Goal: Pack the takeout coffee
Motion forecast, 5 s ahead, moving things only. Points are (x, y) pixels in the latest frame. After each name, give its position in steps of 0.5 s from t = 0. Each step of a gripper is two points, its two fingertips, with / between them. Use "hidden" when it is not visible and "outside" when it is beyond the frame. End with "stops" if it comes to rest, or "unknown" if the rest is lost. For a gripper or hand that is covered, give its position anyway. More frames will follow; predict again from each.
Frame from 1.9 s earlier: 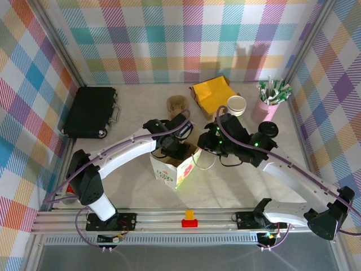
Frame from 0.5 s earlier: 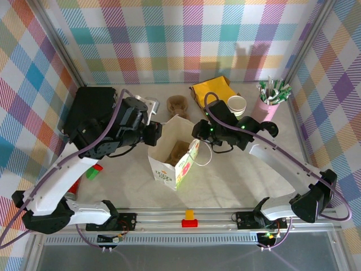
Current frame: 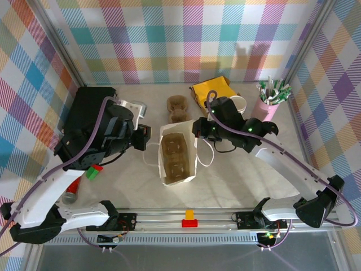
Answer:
white printed paper bag: (178, 152) (179, 160) (174, 151) (172, 148) (173, 149) (175, 149) (181, 149) (185, 148) stops
brown pulp cup carrier: (175, 157) (178, 156) (172, 153) (171, 155) (174, 158) (176, 158) (181, 157) (184, 157) stops
robot's left gripper: (148, 129)/(149, 129) (142, 127)/(142, 127) (143, 128)/(143, 128) (143, 128)/(143, 128) (149, 134)/(158, 136) (150, 146)/(163, 147) (166, 148)/(177, 146) (164, 148)/(176, 146) (157, 142)/(170, 144) (158, 139)/(170, 143) (158, 139)/(171, 143)
robot's right gripper: (193, 128)/(194, 128) (191, 131)/(191, 131) (187, 125)/(188, 125) (190, 123)/(191, 124) (190, 122)/(197, 124) (205, 107)/(220, 109) (246, 119)/(267, 126) (260, 127)/(281, 136) (261, 130)/(278, 135) (263, 127)/(281, 133) (261, 127)/(278, 132)

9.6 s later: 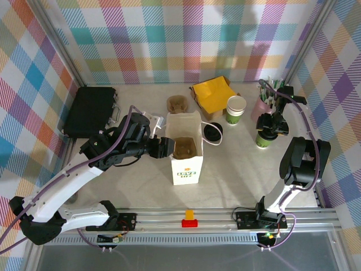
green coffee cup with black lid: (266, 136) (254, 138) (243, 141) (238, 144) (237, 147) (236, 145) (237, 135) (230, 118) (213, 114) (193, 120) (188, 129)
robot's left gripper: (160, 140)/(173, 144) (160, 140)/(172, 144) (159, 140)/(172, 143) (157, 141)/(169, 144) (156, 141)/(168, 143) (152, 141)/(165, 144) (150, 142)/(162, 144) (147, 144)/(159, 146) (149, 153)/(161, 155) stops
robot's right gripper: (260, 130)/(276, 133) (258, 130)/(273, 132) (236, 135)/(251, 135) (232, 138)/(247, 137) (231, 140)/(245, 138) (232, 142)/(247, 141) (232, 134)/(248, 133) (225, 116)/(242, 115) (210, 111)/(227, 110) (193, 117)/(210, 114) (179, 128)/(195, 124)

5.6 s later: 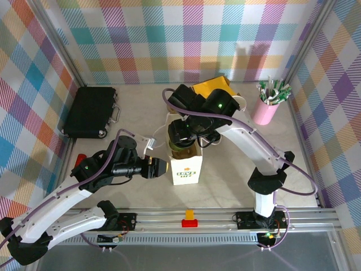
green coffee cup with black lid: (181, 140) (182, 142) (184, 143) (187, 144) (188, 147) (190, 150) (191, 153) (191, 155) stops
robot's left gripper: (158, 162)/(167, 165) (166, 165)/(172, 168) (176, 166)/(181, 170) (176, 166)/(182, 170) (167, 166)/(174, 171) stops
robot's right gripper: (176, 136)/(192, 132) (177, 138)/(193, 134) (179, 138)/(195, 135) (179, 140)/(195, 137) (181, 141)/(197, 138) (182, 145)/(198, 142) (185, 150)/(200, 147) (188, 154)/(203, 151) stops

